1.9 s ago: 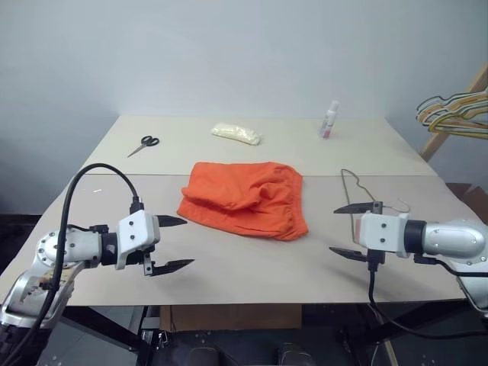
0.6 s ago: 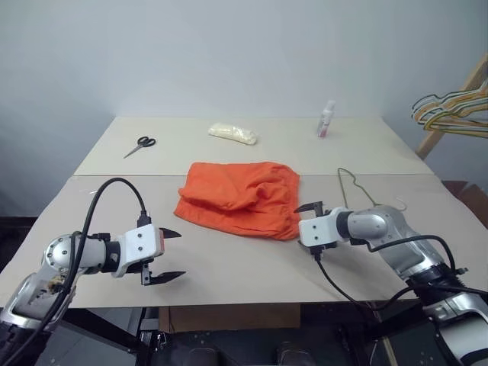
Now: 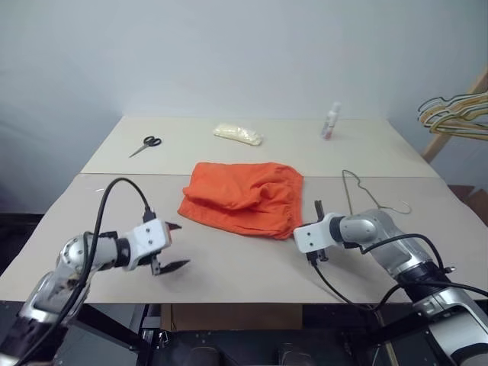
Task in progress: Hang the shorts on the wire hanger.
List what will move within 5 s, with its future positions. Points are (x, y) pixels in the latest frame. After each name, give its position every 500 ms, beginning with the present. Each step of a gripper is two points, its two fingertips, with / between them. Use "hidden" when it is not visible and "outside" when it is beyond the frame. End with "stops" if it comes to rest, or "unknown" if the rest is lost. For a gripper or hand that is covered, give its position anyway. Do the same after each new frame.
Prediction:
orange shorts: (245, 199) (245, 198) (243, 199) (242, 199) (231, 203) (232, 230) (229, 245) (227, 249) (227, 251) (224, 252) (221, 254)
green wire hanger: (367, 206) (367, 206) (364, 205) (362, 204) (354, 201) (358, 202) (358, 203) (356, 202) (357, 202) (352, 200) (348, 198)
left gripper: (182, 227)/(191, 261) (183, 201)/(191, 226) (187, 206)/(193, 221) (191, 210)/(194, 215) (174, 236)/(174, 239) (164, 281)/(164, 284) (177, 316)/(177, 321) (191, 315)/(186, 336) (199, 232)/(202, 268) (218, 211)/(223, 248) (228, 216)/(231, 255)
right gripper: (294, 230)/(295, 233) (292, 230)/(294, 233) (292, 229)/(293, 233) (291, 228)/(293, 232) (292, 226)/(294, 229) (304, 256)/(304, 260) (313, 256)/(314, 260) (311, 256)/(320, 273) (331, 204)/(321, 217) (339, 207)/(327, 211) (333, 217)/(328, 218)

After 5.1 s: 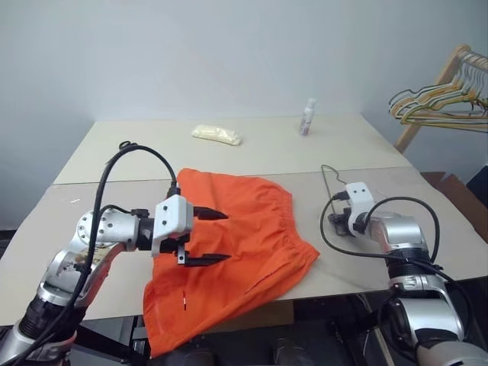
green wire hanger: (347, 198) (339, 194) (287, 124) (256, 111) (249, 118) (233, 114) (221, 105) (231, 112) (239, 110) (269, 112) (340, 185)
left gripper: (229, 217)/(232, 256) (236, 202)/(241, 239) (254, 151)/(273, 155) (248, 122)/(252, 122) (238, 125)/(241, 126) (218, 126)/(221, 128) (200, 123)/(203, 125) (210, 126)/(212, 128) (220, 136)/(222, 142) (240, 175)/(244, 196) (228, 213)/(230, 248)
right gripper: (332, 218)/(328, 219) (331, 220)/(328, 221) (303, 168)/(301, 170) (279, 167)/(277, 169) (277, 169)/(271, 177) (284, 177)/(271, 199) (276, 194)/(272, 213) (257, 195)/(255, 208) (256, 200)/(255, 203) (275, 201)/(273, 204) (342, 242)/(341, 244)

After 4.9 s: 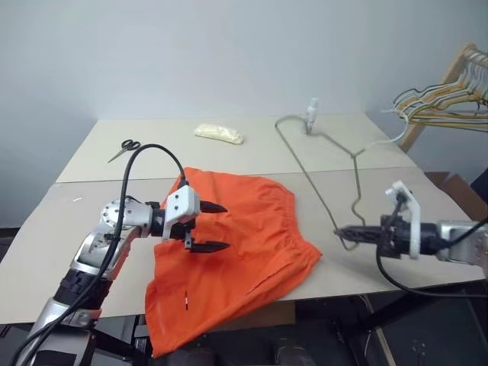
green wire hanger: (336, 172) (355, 239) (347, 238) (345, 249) (330, 236) (316, 223) (304, 216) (294, 203) (284, 191) (276, 190) (270, 192)
left gripper: (228, 211)/(230, 246) (229, 220)/(228, 256) (229, 223)/(228, 259) (227, 226)/(224, 262) (228, 228)/(225, 264) (228, 231)/(226, 267) (232, 209)/(230, 246) (238, 172)/(237, 209) (245, 135)/(244, 172) (238, 157)/(235, 183) (233, 170)/(232, 185)
right gripper: (335, 230)/(333, 233) (374, 287)/(374, 290) (368, 283)/(368, 286) (377, 300)/(377, 303) (360, 285)/(360, 288) (343, 270)/(343, 273) (332, 262)/(332, 265) (322, 247)/(321, 250) (311, 233)/(310, 235) (307, 229)/(306, 231) (305, 226)/(304, 229)

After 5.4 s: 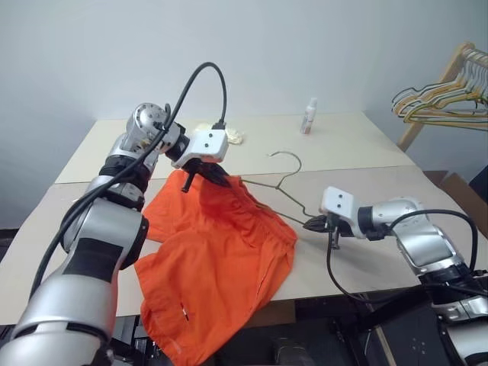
orange shorts: (213, 257) (212, 256) (210, 255) (209, 255) (220, 255) (239, 252) (248, 248) (256, 243) (262, 240) stops
green wire hanger: (265, 193) (264, 185) (263, 179) (263, 178) (257, 181) (262, 187) (265, 188) (268, 186) (269, 187) (269, 187) (272, 185)
left gripper: (230, 180)/(230, 186) (226, 172)/(227, 177) (224, 168)/(225, 173) (223, 168)/(224, 173) (213, 171)/(215, 176) (217, 178)/(218, 183) (220, 175)/(221, 180) (224, 170)/(225, 175) (229, 169)/(229, 174) (231, 169)/(230, 174) (235, 168)/(235, 175)
right gripper: (303, 223)/(303, 226) (324, 223)/(314, 236) (308, 234)/(295, 245) (278, 242)/(276, 244) (297, 239)/(297, 242) (316, 230)/(315, 233) (323, 214)/(323, 217) (324, 199)/(323, 204) (314, 193)/(312, 204) (309, 194)/(304, 208) (309, 195)/(300, 207)

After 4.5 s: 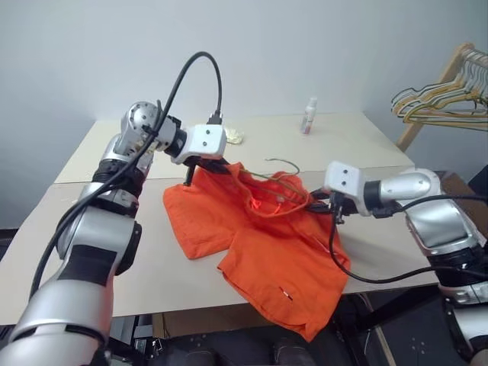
orange shorts: (263, 239) (264, 239) (263, 238) (297, 224) (337, 219) (382, 216) (428, 213) (450, 211) (452, 213) (452, 217) (448, 223)
green wire hanger: (269, 187) (272, 185) (276, 181) (329, 166) (368, 162) hidden hidden hidden hidden hidden hidden
left gripper: (231, 169)/(230, 174) (235, 168)/(235, 175) (236, 159)/(236, 170) (235, 122)/(243, 151) (243, 107)/(256, 143) (255, 117)/(269, 154) (267, 128)/(282, 166) (272, 134)/(286, 171) (272, 138)/(285, 178) (272, 135)/(286, 176) (249, 141)/(265, 177)
right gripper: (309, 194)/(304, 208) (309, 195)/(300, 207) (304, 200)/(302, 204) (347, 192)/(345, 195) (376, 191)/(374, 194) outside outside outside outside outside outside

